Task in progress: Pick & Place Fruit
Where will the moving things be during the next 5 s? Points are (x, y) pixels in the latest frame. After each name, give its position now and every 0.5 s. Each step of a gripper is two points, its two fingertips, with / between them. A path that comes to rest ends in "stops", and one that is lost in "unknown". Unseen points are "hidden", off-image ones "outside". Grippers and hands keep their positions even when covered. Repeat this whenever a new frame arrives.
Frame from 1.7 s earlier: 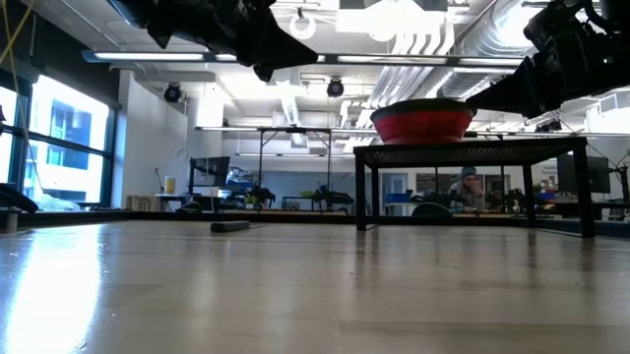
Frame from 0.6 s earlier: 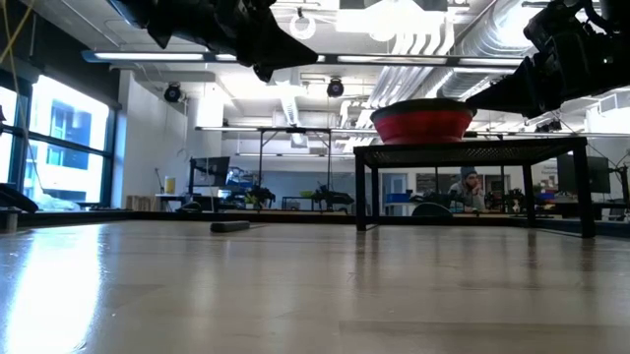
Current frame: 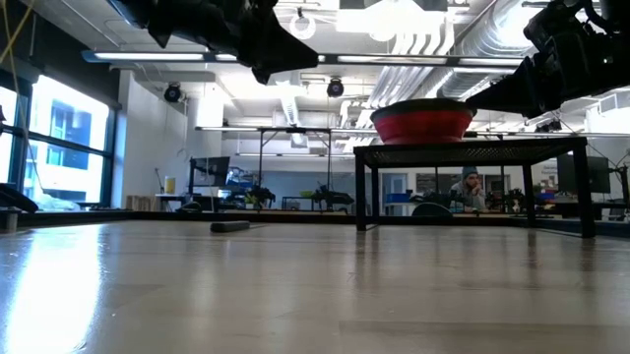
robot's left gripper: (317, 63)/(317, 59) (316, 70)/(316, 54) (316, 73)/(316, 50) (292, 115)/(305, 97) (292, 110)/(310, 89) (287, 132)/(310, 115) (286, 152)/(311, 142) (242, 191)/(271, 187) (225, 198)/(256, 196) (215, 224)/(248, 223) (206, 228)/(241, 226)
robot's right gripper: (465, 103)/(465, 103) (465, 103)/(465, 103) (465, 103)/(465, 103) (465, 100)/(465, 100) (474, 89)/(473, 89) (481, 86)/(481, 86) (482, 92)/(482, 92) stops

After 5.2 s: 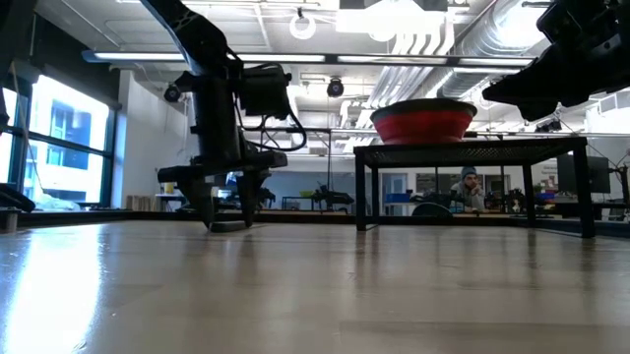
dark-handled screwdriver: (233, 226) (233, 226) (233, 226) (233, 226) (233, 226) (233, 226) (231, 226) (232, 222) (233, 218) (252, 196) (295, 149)
robot's left gripper: (207, 228)/(242, 226) (207, 228)/(242, 226) (207, 227)/(242, 226) (207, 228)/(242, 226) (209, 228)/(237, 227) (211, 228)/(232, 227) (208, 228)/(226, 228) (211, 228)/(220, 228) (213, 227)/(221, 227) (236, 199)/(243, 198) (282, 159)/(287, 155)
robot's right gripper: (483, 94)/(483, 94) (484, 97)/(484, 97) (484, 97)/(484, 97) (484, 97)/(484, 97) (484, 97)/(484, 97) (484, 97)/(484, 97) (484, 97)/(484, 97) (484, 97)/(484, 97) (484, 97)/(484, 97) (487, 89)/(487, 89) (489, 77)/(489, 77)

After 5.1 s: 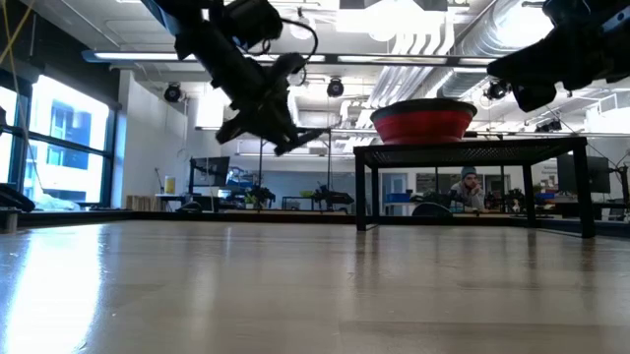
dark-handled screwdriver: (304, 140) (330, 77) (348, 18) (368, 12) (368, 11) (368, 11) (368, 12) (367, 13) (367, 15) (376, 48) (414, 64)
robot's left gripper: (289, 149)/(294, 145) (322, 89)/(325, 83) (350, 18)/(351, 10) (369, 20)/(370, 13) (371, 16)/(372, 8) (370, 17)/(372, 10) (370, 20)/(371, 13) (369, 21)/(371, 14) (367, 30)/(372, 12) (345, 22)/outside (289, 44)/(293, 31)
robot's right gripper: (488, 70)/(488, 70) (486, 47)/(486, 47) outside/(479, 1) outside/(441, 4) outside/(394, 15) outside/(366, 15) outside/(368, 3) outside outside (368, 8)/(368, 14) (388, 44)/(391, 48)

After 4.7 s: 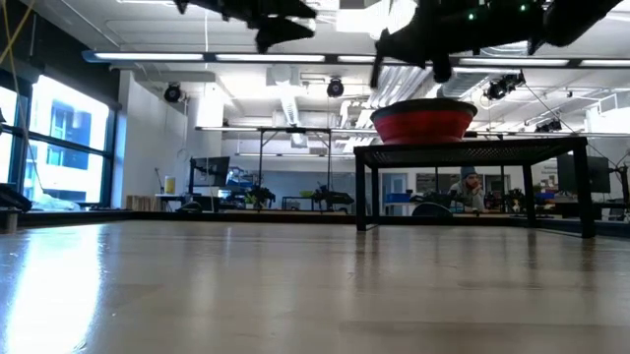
dark-handled screwdriver: (379, 61) (438, 66) (497, 72) (505, 93) (506, 112) (509, 118) (516, 125) stops
robot's left gripper: (316, 32)/(318, 15) (282, 57)/(286, 45) (280, 61)/(283, 51) (280, 61)/(283, 51) (275, 68)/(278, 58) stops
robot's right gripper: (372, 39)/(374, 43) (398, 21)/(402, 25) (476, 49)/(482, 51) (502, 90)/(510, 90) (503, 125)/(511, 125) (502, 124)/(509, 124) (512, 134)/(520, 133) stops

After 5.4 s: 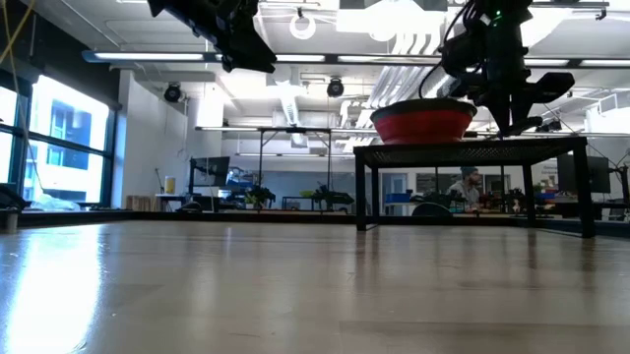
dark-handled screwdriver: (516, 128) (522, 138) stops
robot's left gripper: (274, 70)/(276, 61) (274, 70)/(276, 61) (274, 69)/(276, 61) (274, 69)/(276, 60) (275, 68)/(277, 59) (275, 68)/(277, 59) (275, 68)/(277, 59) (276, 66)/(278, 58) (237, 31)/(237, 28) (224, 15)/(224, 15) (212, 2)/(212, 2)
robot's right gripper: (511, 136)/(519, 136) (513, 151)/(520, 151) (500, 147)/(519, 147) (497, 125)/(515, 128) (471, 91)/(473, 92) (442, 67)/(442, 68) (446, 48)/(446, 49) (482, 15)/(482, 15) (501, 13)/(501, 13) stops

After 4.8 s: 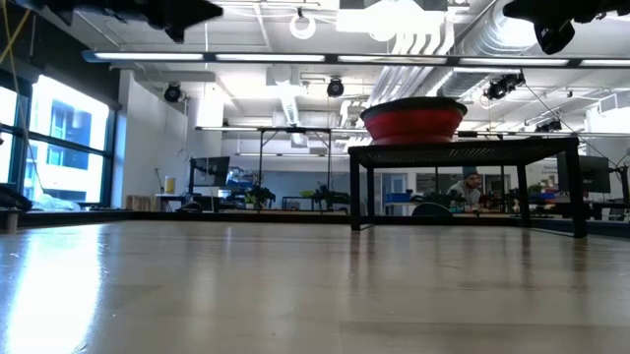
robot's left gripper: (225, 12)/(225, 12) (200, 1)/(200, 1) outside outside outside outside (158, 75)/(158, 75) (156, 89)/(156, 89) stops
robot's right gripper: (504, 11)/(504, 11) (504, 11)/(504, 12) (504, 11)/(504, 11) (504, 11)/(504, 11) (504, 11)/(504, 11) (504, 11)/(504, 11) (506, 8)/(506, 9) (532, 5)/(532, 6) (530, 8)/(530, 9) (497, 73)/(497, 73) (496, 112)/(496, 112)

